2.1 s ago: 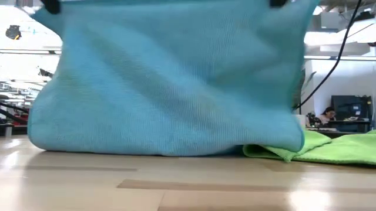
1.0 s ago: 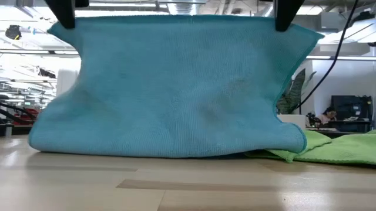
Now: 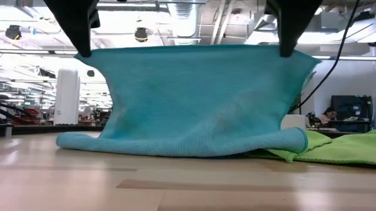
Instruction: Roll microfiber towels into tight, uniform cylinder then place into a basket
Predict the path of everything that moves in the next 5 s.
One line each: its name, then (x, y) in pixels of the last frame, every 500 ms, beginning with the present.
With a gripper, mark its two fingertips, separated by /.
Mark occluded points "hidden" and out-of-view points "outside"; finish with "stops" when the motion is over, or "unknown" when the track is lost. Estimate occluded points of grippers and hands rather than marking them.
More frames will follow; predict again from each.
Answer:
blue microfiber towel: (192, 107) (186, 90) (205, 105) (219, 120) (219, 120) (219, 120) (218, 120) (216, 121) (215, 121) (214, 117) (200, 100)
robot's left gripper: (76, 58)/(76, 58) (36, 42)/(36, 42) outside (47, 34)/(47, 34) (67, 54)/(61, 50) (131, 60)/(128, 49) (131, 91)/(128, 81) (140, 116)/(139, 111) (152, 138)/(152, 136) (143, 142)/(142, 142) (73, 36)/(73, 36)
robot's right gripper: (292, 56)/(292, 56) (286, 44)/(286, 45) (325, 29)/(324, 30) (309, 46)/(309, 46) (305, 46)/(305, 46) (301, 48)/(301, 48) (297, 49)/(297, 49) (291, 52)/(291, 52) (293, 52)/(293, 52) (297, 52)/(297, 52) (321, 39)/(320, 39)

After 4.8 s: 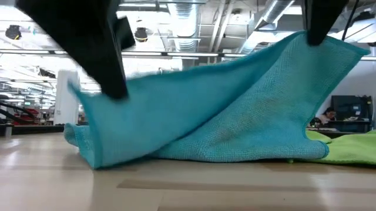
blue microfiber towel: (213, 110) (181, 86) (178, 84) (178, 96) (174, 120) (172, 126) (170, 128) (168, 131) (170, 137) (172, 137) (169, 140)
robot's left gripper: (118, 90)/(118, 90) outside outside (52, 37)/(52, 37) (87, 80)/(87, 80) (93, 91)/(93, 91) (87, 93)/(87, 93) (89, 93)/(88, 94) (75, 88)/(70, 91) (96, 99)/(92, 103) (71, 62)/(67, 64)
robot's right gripper: (317, 45)/(317, 45) (324, 23)/(323, 24) outside (300, 50)/(300, 50) (267, 92)/(266, 92) (262, 109)/(262, 109) (252, 114)/(252, 114) (251, 114)/(250, 113) (240, 115)/(240, 115) (242, 118)/(241, 117) (246, 114)/(241, 110)

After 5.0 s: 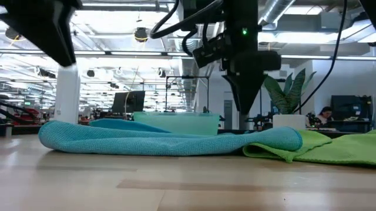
robot's left gripper: (71, 62)/(67, 64) (85, 77)/(84, 80) (107, 52)/(107, 52) (122, 61)/(123, 60) (118, 101)/(115, 107) (117, 112)/(115, 120) (111, 129)/(110, 135) (117, 120)/(117, 120) (119, 117)/(119, 117) (119, 119)/(119, 122) (135, 69)/(136, 74)
robot's right gripper: (246, 114)/(241, 110) (259, 91)/(250, 90) (241, 63)/(237, 66) (247, 69)/(243, 73) stops

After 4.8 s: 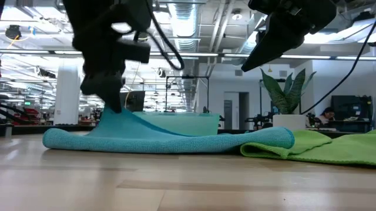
blue microfiber towel: (164, 137) (164, 139) (164, 139) (155, 139) (133, 137) (128, 137) (129, 137) (137, 144) (99, 141) stops
robot's left gripper: (119, 102)/(119, 109) (149, 68)/(152, 72) (169, 122)/(173, 121) (141, 144)/(144, 145) (119, 132)/(119, 137) (182, 104)/(187, 103) (177, 142)/(183, 146) (125, 161)/(108, 170) (118, 67)/(114, 74) (113, 107)/(113, 116) (131, 82)/(131, 85)

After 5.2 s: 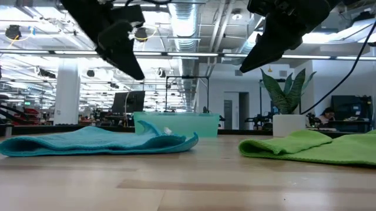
robot's left gripper: (141, 80)/(143, 80) (138, 101)/(144, 99) (142, 121)/(149, 120) (147, 121)/(154, 121) (144, 109)/(149, 110) (137, 124)/(143, 126) (146, 137)/(152, 139) (153, 125)/(159, 127) (157, 78)/(162, 78) outside outside
robot's right gripper: (243, 67)/(241, 72) (242, 65)/(239, 70) (242, 65)/(239, 70) (242, 65)/(239, 70) (242, 65)/(239, 70) (242, 65)/(239, 70) (242, 65)/(239, 70) (243, 66)/(240, 71) (239, 62)/(237, 67) (231, 13)/(225, 24) (208, 51)/(200, 49)

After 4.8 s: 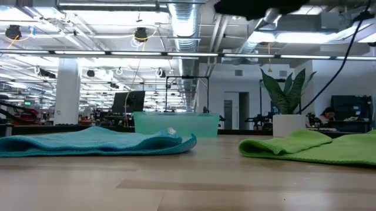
blue microfiber towel: (95, 142) (95, 142) (95, 142) (95, 142) (94, 142) (94, 142) (93, 140) (91, 135) (88, 127) (84, 119) (82, 114)
robot's left gripper: outside (62, 45)/(36, 43) (29, 76)/(4, 75) (30, 108)/outside (27, 136)/outside (28, 147)/(2, 158) (11, 153)/(9, 154) outside outside (5, 44)/(4, 44) (50, 77)/(50, 77)
robot's right gripper: (224, 6)/(213, 13) (176, 70)/(171, 66) (166, 124)/(159, 112) (177, 139)/(168, 128) (180, 158)/(171, 145) (179, 157)/(173, 148) (175, 152)/(175, 151) (176, 119)/(175, 118) (175, 37)/(175, 37) (160, 64)/(160, 64) (165, 116)/(165, 116)

